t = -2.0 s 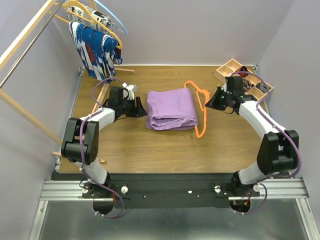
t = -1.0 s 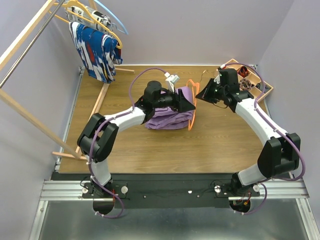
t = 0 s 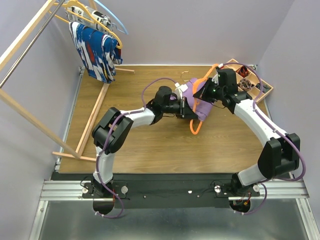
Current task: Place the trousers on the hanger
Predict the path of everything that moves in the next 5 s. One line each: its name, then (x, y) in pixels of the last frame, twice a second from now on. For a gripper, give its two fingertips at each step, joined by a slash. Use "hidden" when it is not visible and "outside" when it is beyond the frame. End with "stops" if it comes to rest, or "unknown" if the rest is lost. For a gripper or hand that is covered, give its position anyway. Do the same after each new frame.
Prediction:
purple trousers: (194, 100) (197, 91) (170, 91) (136, 94) (131, 97) (129, 98) (128, 95) (128, 95) (127, 98) (125, 97) (131, 94)
orange hanger: (201, 97) (199, 88) (170, 85) (138, 85) (133, 89) (132, 90) (129, 87) (129, 87) (128, 90) (127, 88) (132, 88)
robot's left gripper: (198, 117)/(198, 117) (193, 107)/(193, 107) (166, 99)/(166, 99) (137, 101)/(137, 101) (134, 104)/(134, 104) (133, 104)/(133, 104) (135, 103)/(135, 103) (133, 102)/(143, 101) (132, 105)/(141, 105) (141, 107)/(144, 107) (143, 113)/(143, 113)
robot's right gripper: (194, 95)/(194, 95) (201, 91)/(201, 91) (211, 83)/(211, 83) (171, 78)/(175, 79) (131, 85)/(138, 87) (123, 91)/(130, 92) (121, 95)/(125, 95) (121, 95)/(124, 96) (121, 97)/(124, 98) (119, 97)/(121, 98) (124, 101)/(126, 102)

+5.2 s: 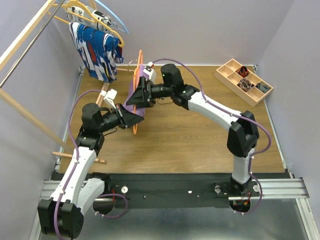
purple trousers: (137, 94) (127, 98) (113, 103) (104, 110) (113, 120) (108, 124) (86, 103) (66, 80) (64, 72) (67, 71) (73, 68)
orange hanger: (138, 91) (123, 94) (107, 96) (100, 99) (107, 110) (103, 114) (82, 91) (62, 64) (60, 54) (69, 54) (71, 50)
blue patterned trousers: (97, 51) (95, 51) (87, 52) (83, 52) (93, 51) stops
yellow hanger: (87, 23) (87, 23) (81, 25) (77, 27) (84, 25) (86, 24) stops
robot's left gripper: (144, 117)/(144, 117) (137, 121)/(137, 121) (120, 113)/(120, 113) (116, 119)/(116, 119) (125, 129)/(125, 129) (117, 138)/(117, 137) (107, 108)/(107, 108) (99, 81)/(99, 81) (97, 64)/(97, 64) (103, 59)/(103, 59) (104, 44)/(104, 44)
robot's right gripper: (126, 104)/(133, 107) (142, 103)/(149, 107) (158, 96)/(164, 101) (155, 97)/(162, 102) (155, 98)/(162, 103) (155, 99)/(162, 103) (155, 101)/(162, 105) (155, 100)/(162, 105) (155, 95)/(162, 101) (159, 87)/(165, 92) (166, 81)/(171, 88)

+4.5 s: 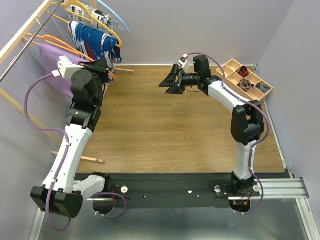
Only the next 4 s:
purple trousers: (67, 71) (73, 68) (77, 67) (80, 66) (83, 69) (80, 84) (82, 82) (82, 80) (82, 84)
orange hanger: (69, 54) (71, 50) (73, 46) (73, 45) (76, 46) (72, 49) (73, 49) (73, 48) (72, 50)
robot's left gripper: (103, 59)/(103, 58) (104, 44)/(104, 44) (105, 42)/(105, 41) (106, 39)/(106, 39) (109, 43)/(110, 38) (107, 47)/(110, 39) (96, 67)/(100, 58) (87, 85)/(95, 78) (86, 93)/(96, 87)
robot's right gripper: (159, 87)/(165, 92) (166, 81)/(171, 88) (169, 80)/(174, 88) (169, 80)/(174, 88) (170, 81)/(174, 89) (171, 83)/(175, 91) (173, 86)/(179, 94) (187, 82)/(198, 87) (205, 89)/(220, 95)

